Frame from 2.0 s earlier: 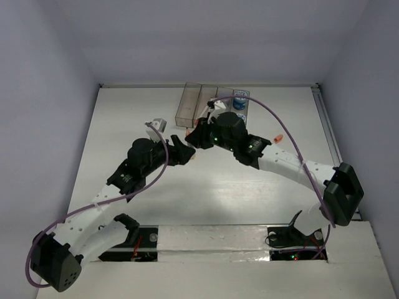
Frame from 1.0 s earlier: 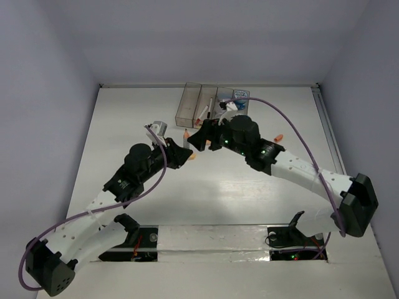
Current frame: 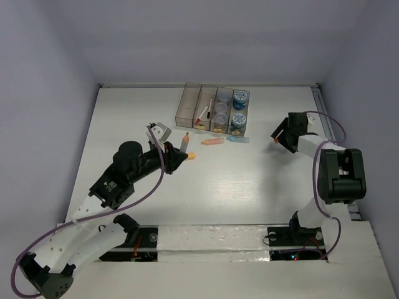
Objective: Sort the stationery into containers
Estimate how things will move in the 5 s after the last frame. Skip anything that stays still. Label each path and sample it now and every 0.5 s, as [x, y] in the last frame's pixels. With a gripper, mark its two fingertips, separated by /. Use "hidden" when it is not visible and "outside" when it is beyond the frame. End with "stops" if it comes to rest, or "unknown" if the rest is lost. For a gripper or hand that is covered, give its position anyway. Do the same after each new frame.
grey highlighter with orange tip: [185, 143] [184, 143] [187, 145] [196, 146] [204, 140] [207, 140] [206, 140] stops
dark orange cap: [278, 138] [278, 138] [276, 139] [262, 132] [227, 117] [216, 113] [209, 115] [208, 113] [208, 113] [205, 121] [206, 124]
robot's left gripper: [185, 152]/[187, 154] [184, 152]/[186, 154] [186, 154]/[188, 155] [197, 156]/[198, 158] [209, 144]/[210, 146] [211, 146]/[211, 148] [210, 145]/[211, 147] [210, 146]/[211, 147] [209, 145]/[210, 147] stops
robot's right gripper: [275, 136]/[287, 146] [275, 135]/[283, 141] [278, 136]/[279, 137] [259, 119]/[261, 120] [223, 108]/[223, 107] [216, 111]/[215, 109] [208, 112]/[208, 110] [207, 111]/[207, 109] [208, 111]/[207, 109] [204, 118]/[204, 116] [204, 124]/[203, 122]

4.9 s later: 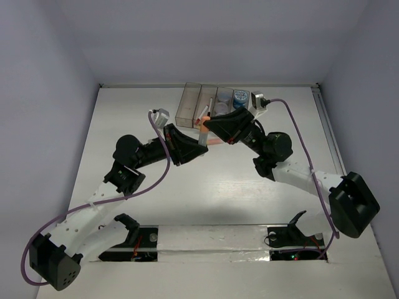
grey highlighter with orange tip: [203, 138] [205, 141] [207, 143] [208, 143] hidden hidden hidden hidden hidden [189, 111] [189, 111]
dark orange cap: [205, 123] [210, 126] [212, 128] [212, 128] hidden hidden hidden hidden hidden [191, 105] [191, 105]
robot's left gripper: [206, 144]/[207, 146] [207, 148]/[208, 149] [210, 148]/[211, 150] [206, 127]/[207, 129] [198, 114]/[200, 114] [189, 102]/[191, 102] [186, 104]/[188, 104] [181, 103]/[195, 103] [186, 102]/[203, 105] [157, 118]/[179, 129] [156, 131]/[178, 142]
robot's right gripper: [203, 123]/[202, 122] [207, 128]/[206, 127] [207, 129]/[207, 128] [198, 157]/[200, 151] [212, 161]/[219, 152] [217, 170]/[229, 164] [217, 174]/[230, 168] [220, 172]/[234, 167] [238, 152]/[246, 152] [250, 144]/[259, 148] [253, 133]/[253, 134]

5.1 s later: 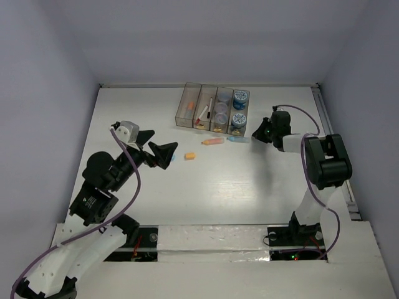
blue highlighter: [238, 140] [234, 144] [234, 143] hidden hidden [214, 138] [193, 136] [186, 133] [183, 132] [174, 129] [163, 126]
robot's left gripper: [155, 131]/[177, 142] [154, 131]/[176, 143] [155, 131]/[178, 142] [156, 131]/[178, 142] [162, 132]/[184, 142] [180, 140]/[194, 149] [181, 139]/[192, 144] [185, 140]/[192, 143] [185, 141]/[187, 142] [175, 137]/[177, 138] [165, 134]/[168, 135]
robot's right gripper: [252, 135]/[252, 135] [239, 144]/[239, 144] [232, 147]/[243, 148] [229, 142]/[239, 142] [229, 150]/[233, 150] [213, 136]/[216, 135] [190, 132]/[193, 131] [181, 131]/[184, 130] [180, 130]/[184, 129] [197, 127]/[201, 125] [174, 162]/[180, 160]

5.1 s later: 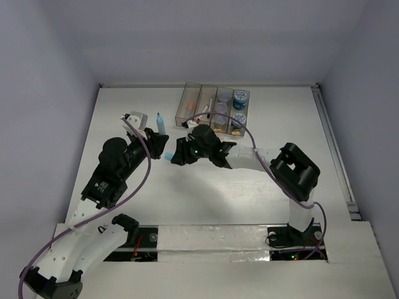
blue highlighter: [161, 125] [161, 125] [161, 125] [161, 125] [159, 125] [157, 125] [153, 124] [150, 123] [155, 123] [170, 128] [177, 131]
blue cap: [170, 156] hidden hidden hidden hidden [170, 154] [170, 154] [170, 154] hidden hidden [185, 114]
robot's left gripper: [164, 134]/[167, 135] [164, 135]/[167, 135] [164, 135]/[167, 135] [164, 135]/[167, 135] [164, 135]/[167, 135] [161, 133]/[163, 134] [156, 132]/[158, 133] [154, 131]/[156, 132] [159, 132]/[161, 133] [176, 138]/[178, 140] [180, 140]/[182, 141]
robot's right gripper: [171, 162]/[177, 160] [162, 170]/[170, 167] [162, 163]/[171, 161] [163, 157]/[173, 155] [161, 155]/[171, 152] [163, 154]/[174, 148] [164, 154]/[172, 149] [164, 151]/[168, 148] [179, 153]/[183, 151] [197, 110]/[202, 109] [184, 101]/[189, 100]

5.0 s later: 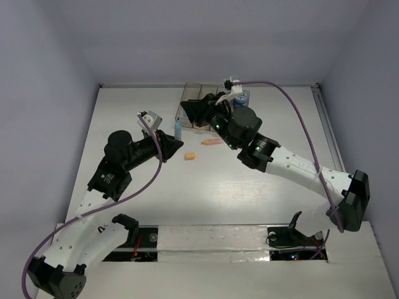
blue highlighter: [178, 131] [178, 131] [177, 131] [176, 131] [175, 134] [174, 135] hidden hidden [172, 146] [170, 152] [173, 152]
blue cap: [185, 114] [180, 116] [177, 119] [175, 121] hidden [174, 124] [174, 125] [173, 128] [171, 131] hidden hidden
robot's left gripper: [180, 140]/[182, 141] [181, 140]/[183, 141] [180, 140]/[182, 141] [178, 141]/[180, 142] [177, 143]/[179, 145] [174, 146]/[176, 147] [174, 147]/[176, 148] [176, 150]/[178, 151] [173, 155]/[175, 156] [172, 164]/[174, 165] [172, 165]/[174, 166]
robot's right gripper: [182, 101]/[187, 100] [174, 105]/[179, 103] [173, 107]/[178, 105] [169, 111]/[174, 110] [169, 116]/[175, 114] [167, 121]/[173, 119] [165, 124]/[171, 122] [165, 130]/[171, 127] [163, 136]/[168, 133] [165, 144]/[169, 142] [167, 144]/[171, 143]

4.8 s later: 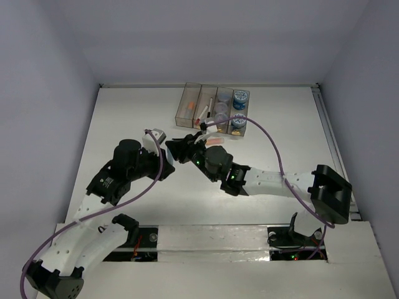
blue highlighter: [170, 155] [178, 146] [178, 127] [187, 96] hidden [193, 106] stops
blue cap: hidden [179, 134] [176, 115] [186, 87] hidden hidden [195, 98] stops
robot's left gripper: [171, 165]/[173, 166] [179, 157]/[180, 158] [180, 135]/[182, 136] [193, 95]/[196, 95] [188, 99]/[190, 99] [183, 102]/[193, 104] [181, 84]/[195, 85] [160, 104]/[182, 110] [152, 110]/[175, 119] [155, 112]/[177, 121] [156, 112]/[177, 121]
robot's right gripper: [165, 146]/[169, 144] [174, 138]/[182, 137] [207, 130]/[221, 128] [213, 161]/[228, 158] [215, 169]/[230, 166] [214, 171]/[229, 168] [209, 158]/[223, 154] [202, 153]/[212, 141] [203, 155]/[211, 142] [203, 152]/[210, 139] [204, 148]/[211, 138]

